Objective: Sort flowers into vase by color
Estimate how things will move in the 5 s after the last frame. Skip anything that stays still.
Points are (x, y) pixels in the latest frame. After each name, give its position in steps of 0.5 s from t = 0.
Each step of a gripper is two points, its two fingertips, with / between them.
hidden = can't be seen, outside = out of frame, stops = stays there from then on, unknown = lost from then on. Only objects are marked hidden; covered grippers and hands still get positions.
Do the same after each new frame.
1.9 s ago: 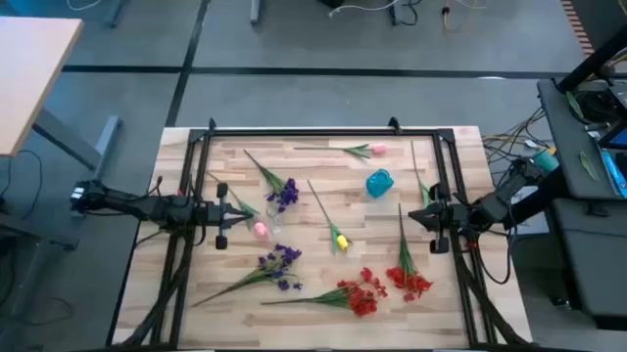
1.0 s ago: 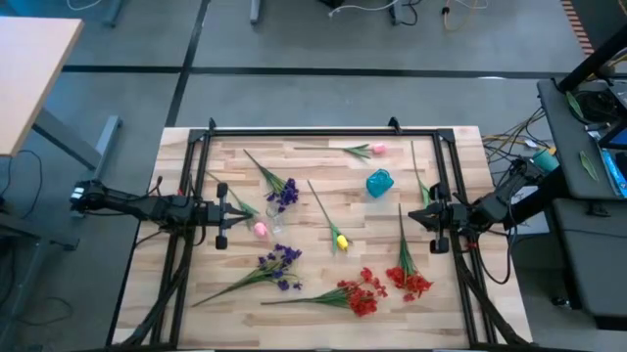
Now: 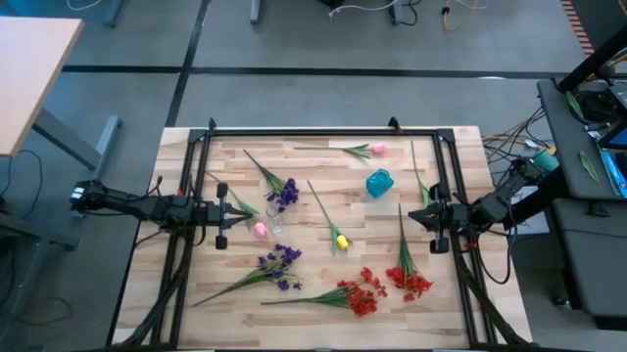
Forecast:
robot's left gripper: (253, 217)/(253, 217) (253, 217)/(253, 217) (252, 217)/(252, 217) (244, 218)/(244, 218) (226, 206)/(226, 206) (254, 208)/(254, 208) (269, 216)/(269, 216) (280, 225)/(280, 225) stops
robot's right gripper: (406, 217)/(406, 217) (406, 217)/(406, 217) (406, 217)/(406, 217) (408, 216)/(408, 216) (418, 218)/(418, 218) (417, 213)/(417, 213) (416, 215)/(416, 215) (404, 229)/(407, 227) (399, 242)/(409, 237) (400, 253)/(411, 249) (405, 253)/(408, 252)

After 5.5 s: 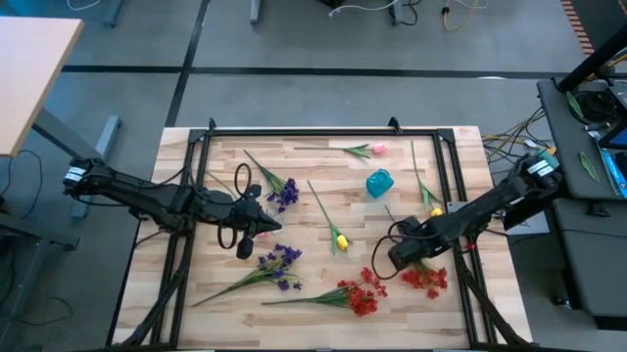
red flower bunch: (419, 264) (411, 248) (391, 215) (391, 161) (430, 127) (440, 127) (428, 140) (430, 139) (437, 133) (444, 128) (438, 130)
robot's left gripper: (281, 228)/(281, 228) (303, 231)/(302, 235) (296, 220)/(296, 227) (272, 220)/(272, 228) (268, 221)/(266, 229) (269, 217)/(268, 224) (271, 214)/(271, 221) (274, 214)/(274, 221) (275, 211)/(276, 218) stops
robot's right gripper: (414, 251)/(414, 251) (394, 250)/(394, 250) (370, 214)/(370, 213) (363, 140)/(363, 140) (411, 122)/(411, 122) (420, 129)/(420, 129) (410, 146)/(410, 146) (403, 146)/(403, 146) (412, 145)/(412, 145) (427, 139)/(427, 139) (422, 143)/(422, 143)

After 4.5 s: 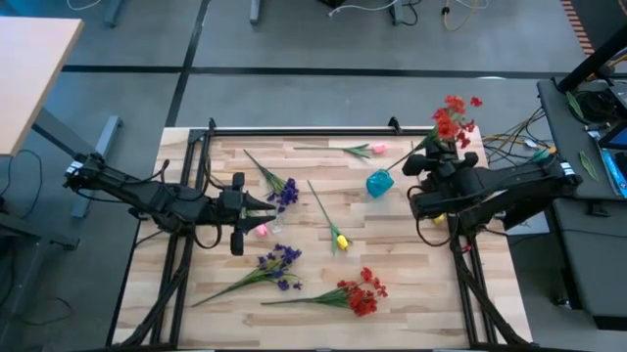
red flower bunch: (444, 128) (438, 130) (430, 133) (422, 143) (414, 151) (408, 159) stops
robot's left gripper: (277, 209)/(277, 217) (277, 208)/(277, 216) (277, 208)/(277, 216) (277, 208)/(277, 216) (277, 208)/(277, 216) (277, 209)/(277, 217) (277, 210)/(277, 217) (253, 209)/(255, 215) (232, 204)/(234, 215) (242, 201)/(242, 215) (244, 196)/(243, 208)
robot's right gripper: (427, 139)/(427, 139) (422, 143)/(422, 143) (416, 146)/(416, 146) (412, 149)/(410, 149) (413, 147)/(406, 147) (407, 137)/(402, 135) (396, 115)/(399, 109) (367, 159)/(369, 154) (368, 197)/(369, 191) (379, 210)/(379, 204) (381, 214)/(382, 208)

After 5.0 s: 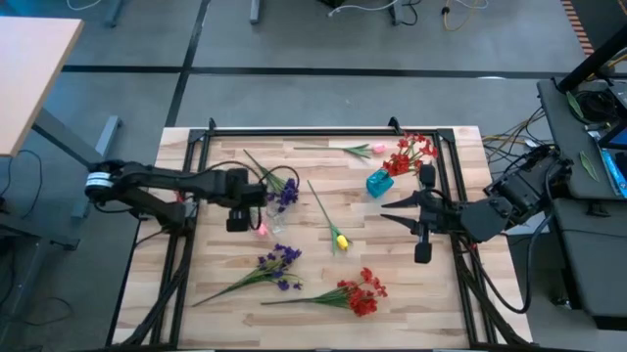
clear glass vase: (276, 219) (276, 219) (276, 219) (283, 215) (288, 212) stops
robot's left gripper: (244, 196)/(243, 208) (234, 195)/(232, 207) (237, 195)/(236, 202) (237, 200)/(237, 200) (231, 185)/(231, 185) (254, 175)/(254, 175) (246, 185)/(246, 187) (233, 190)/(233, 202) (233, 194)/(231, 203) (234, 198)/(233, 204) (233, 201)/(233, 201)

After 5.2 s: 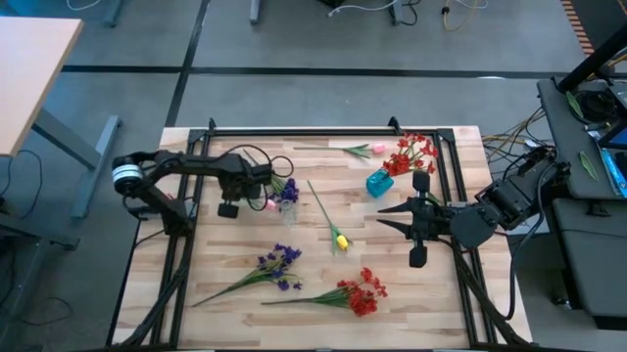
pink tulip: (248, 195) (249, 175) (253, 154) (273, 164) (280, 170) (279, 177) (280, 181) (284, 172) stops
robot's left gripper: (230, 193)/(230, 193) (234, 175)/(234, 175) (260, 158)/(260, 158) (283, 178)/(283, 178) (289, 179)/(289, 179) (286, 184)/(286, 184) (285, 185)/(286, 189) (264, 192)/(266, 204) (243, 248)/(247, 259) (236, 275)/(243, 290) (239, 280)/(243, 291)

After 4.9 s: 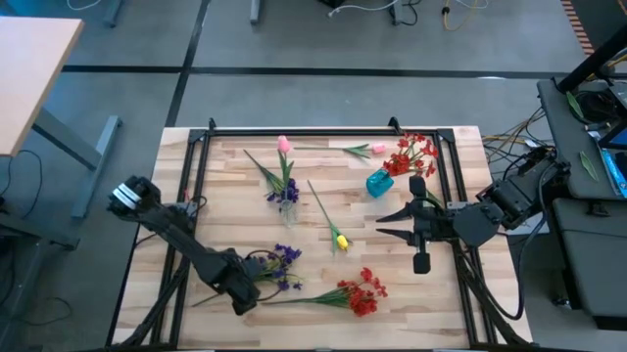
purple flower bunch: (264, 273) (264, 278) (295, 285) (331, 268) (348, 245) (353, 236) (365, 215) (393, 172) (404, 149) (398, 146) (393, 143)
robot's left gripper: (239, 278)/(244, 292) (241, 289)/(241, 290) (282, 290)/(282, 290) (326, 261)/(326, 261) (347, 247)/(347, 247) (349, 244)/(349, 244) (348, 240)/(348, 246) (329, 225)/(330, 240) (299, 225)/(299, 238) (283, 222)/(282, 235) (286, 224)/(285, 237)
robot's right gripper: (377, 228)/(377, 222) (378, 234)/(378, 228) (371, 245)/(371, 240) (353, 260)/(353, 249) (348, 263)/(347, 240) (337, 250)/(338, 237) (339, 239)/(339, 239) (378, 172)/(379, 172) (383, 155)/(383, 155) (383, 153)/(383, 153) (379, 152)/(380, 151)

